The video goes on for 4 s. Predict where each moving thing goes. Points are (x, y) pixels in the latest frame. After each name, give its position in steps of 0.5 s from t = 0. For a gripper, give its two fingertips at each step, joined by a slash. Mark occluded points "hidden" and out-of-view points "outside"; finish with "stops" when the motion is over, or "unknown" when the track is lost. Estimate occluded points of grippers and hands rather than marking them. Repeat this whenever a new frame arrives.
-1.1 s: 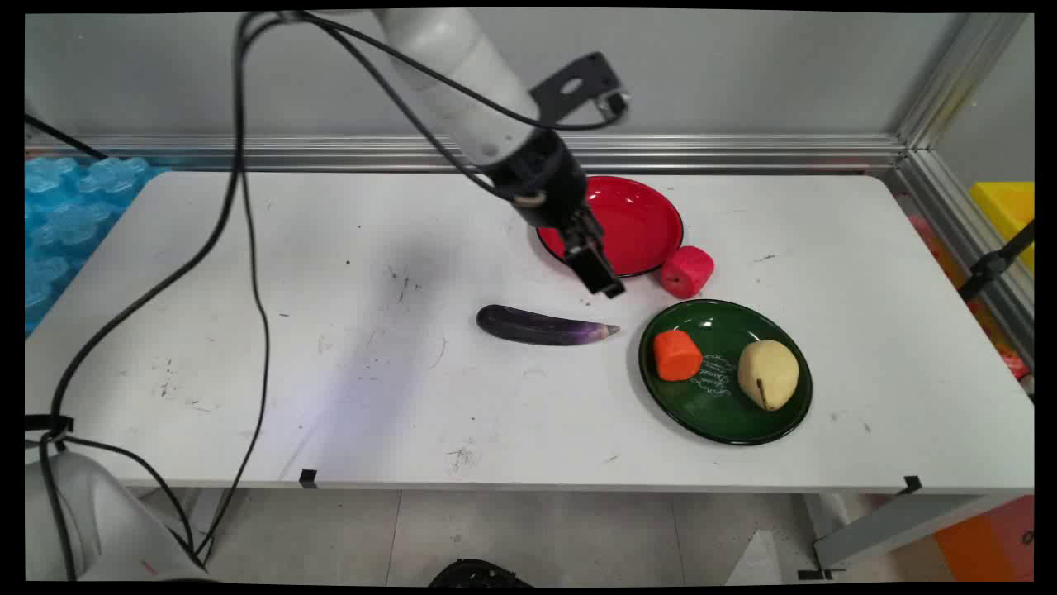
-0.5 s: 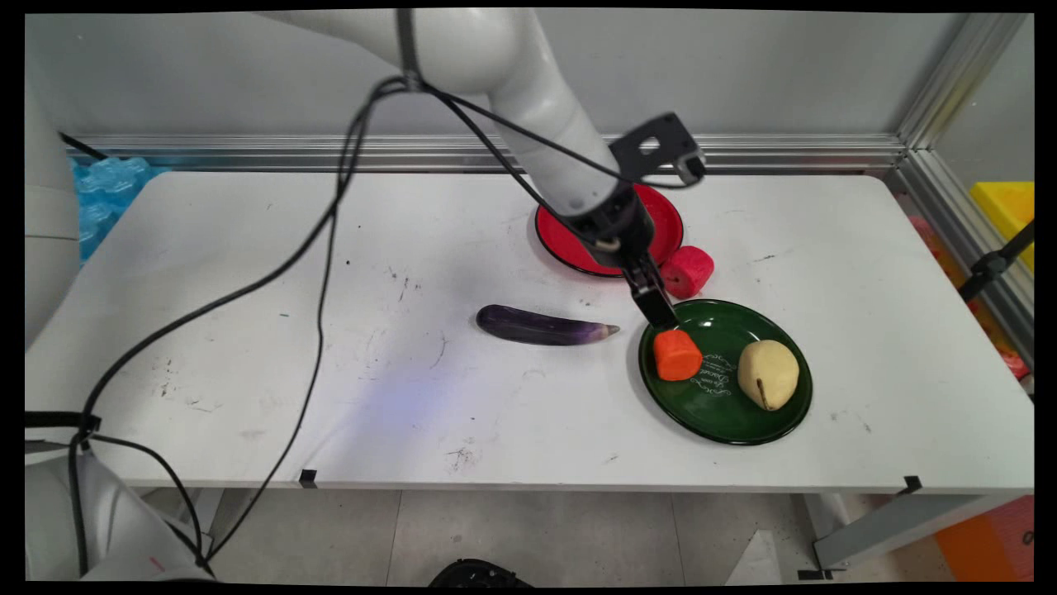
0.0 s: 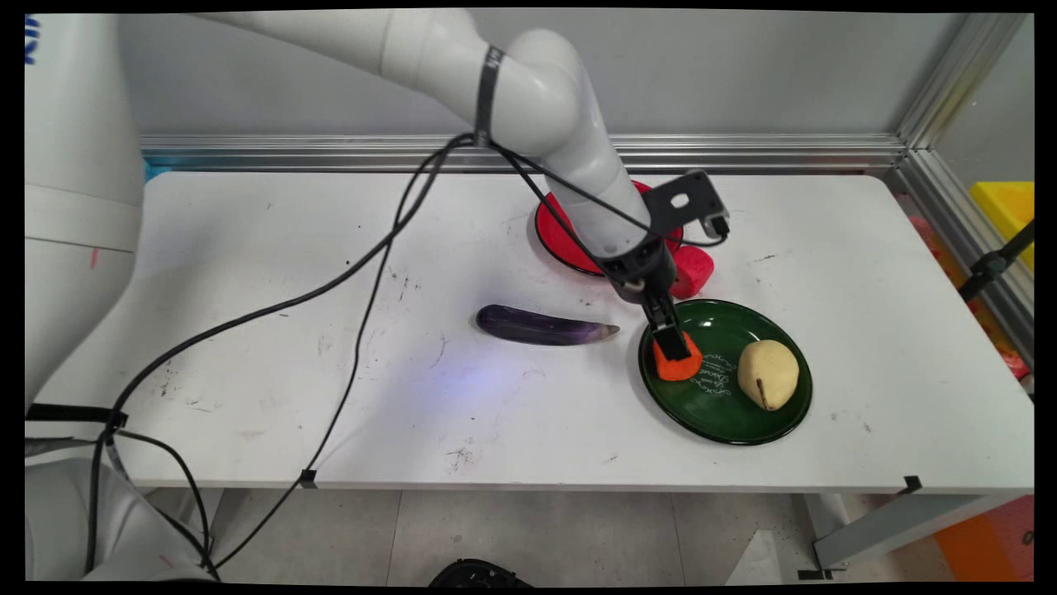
orange carrot piece: (677, 354) (676, 351) (676, 349) (673, 339) (665, 315) (614, 296) (562, 306) (538, 335) (535, 354)
robot gripper: (677, 355)/(672, 339) (676, 364)/(672, 338) (674, 373)/(672, 337) (671, 365)/(669, 330) (661, 344)/(661, 307) (610, 327)/(613, 289) (555, 340)/(563, 299) (532, 367)/(540, 326) (530, 385)/(538, 344)

